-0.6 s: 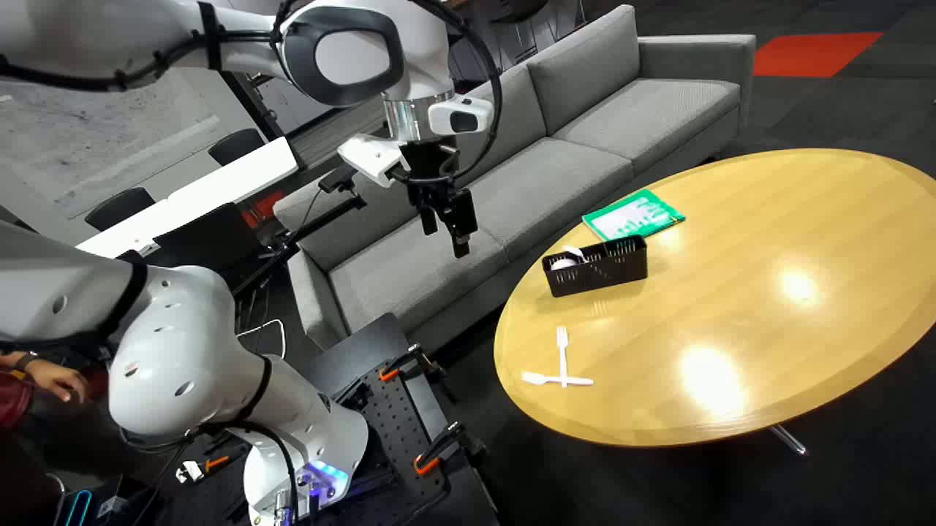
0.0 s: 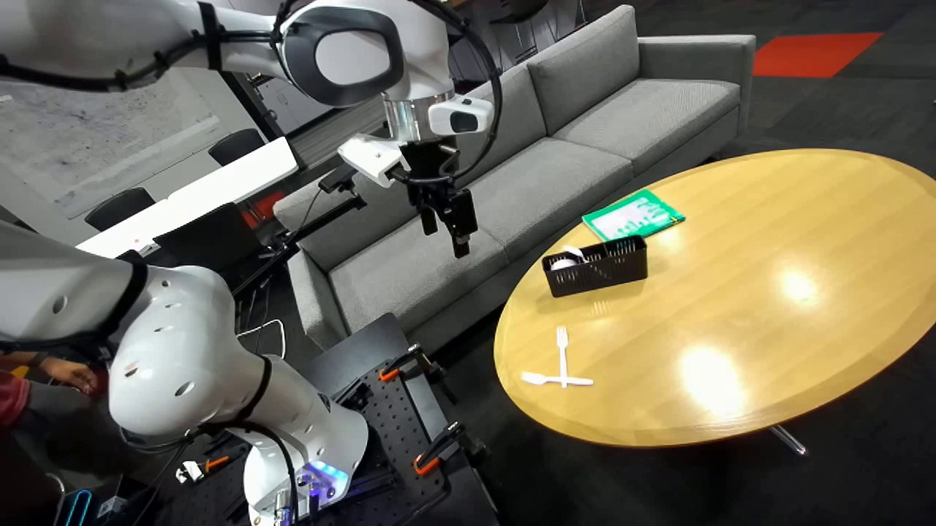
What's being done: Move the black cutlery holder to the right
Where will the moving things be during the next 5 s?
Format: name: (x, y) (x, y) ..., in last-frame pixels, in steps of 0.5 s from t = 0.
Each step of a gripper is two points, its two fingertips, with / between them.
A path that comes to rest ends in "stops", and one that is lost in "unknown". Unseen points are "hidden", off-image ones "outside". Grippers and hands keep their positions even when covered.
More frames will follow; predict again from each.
gripper: (464, 253)/(434, 233) (483, 240)/(460, 213) (558, 222)/(542, 194) (598, 244)/(588, 218) (600, 245)/(590, 220) (602, 264)/(592, 240) (600, 270)/(590, 246) (603, 273)/(593, 250) (607, 276)/(597, 253) (612, 278)/(606, 264) (610, 268)/(610, 267)

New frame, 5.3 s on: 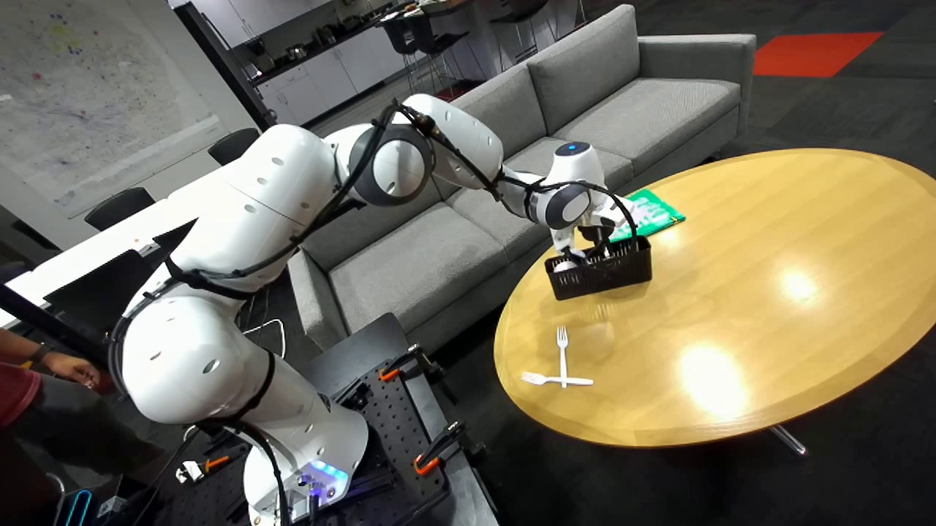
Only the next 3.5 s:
black cutlery holder: (600, 269) (617, 275) (639, 305) (633, 315) (628, 324) (623, 332) stops
gripper: (611, 268)/(610, 267) (627, 279)/(626, 277) (643, 310)/(643, 308) (632, 331)/(633, 329) (620, 336)/(621, 334) (608, 338)/(620, 325) (588, 334)/(612, 306) (580, 305)/(598, 269)

